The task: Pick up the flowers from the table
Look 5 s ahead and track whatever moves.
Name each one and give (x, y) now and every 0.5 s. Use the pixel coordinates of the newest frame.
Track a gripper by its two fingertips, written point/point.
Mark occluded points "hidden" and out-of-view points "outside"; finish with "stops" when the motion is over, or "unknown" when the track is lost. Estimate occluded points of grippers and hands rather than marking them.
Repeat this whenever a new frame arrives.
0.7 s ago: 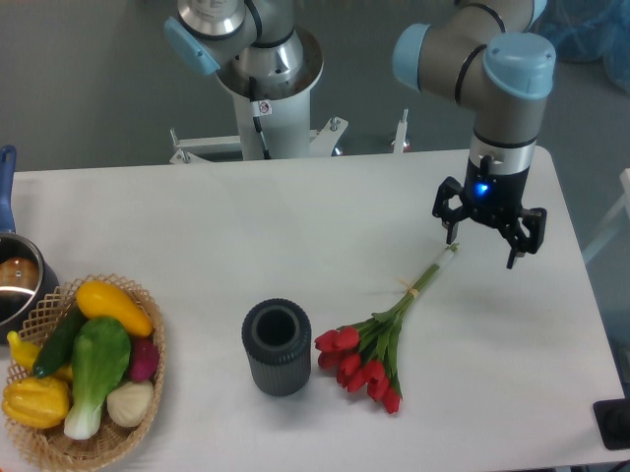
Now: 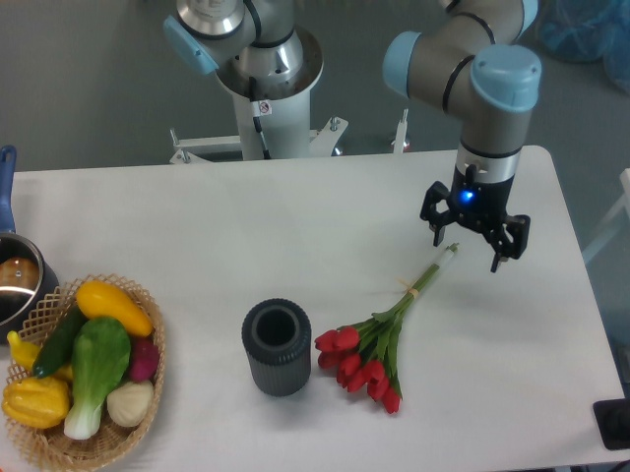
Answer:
gripper: (488, 268)/(436, 244) (463, 275)/(415, 250) (441, 294)/(397, 266) (430, 309)/(389, 278) (419, 321)/(378, 290) (414, 319)/(371, 291) (421, 319)/(377, 292) (422, 314)/(378, 289) (417, 316)/(378, 294) (409, 314)/(386, 301) (405, 312)/(393, 306)

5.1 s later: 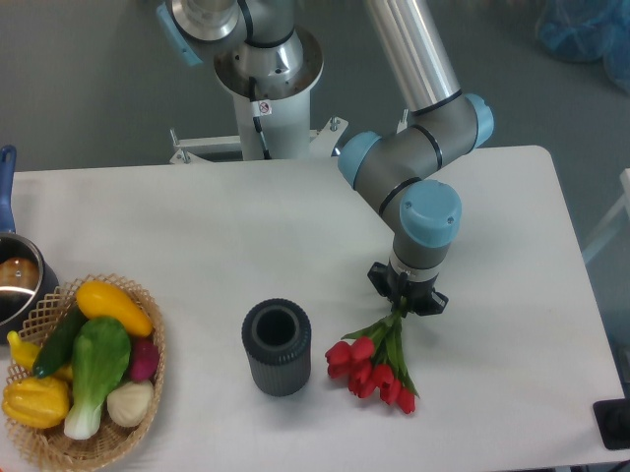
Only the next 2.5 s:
bouquet of red tulips: (381, 349) (397, 351) (403, 344) (403, 352) (402, 339) (413, 296)
gripper: (405, 312)/(394, 306) (419, 311)/(411, 307) (423, 299)/(414, 294) (434, 322)/(422, 316) (416, 326)/(404, 320) (420, 292)/(405, 287)

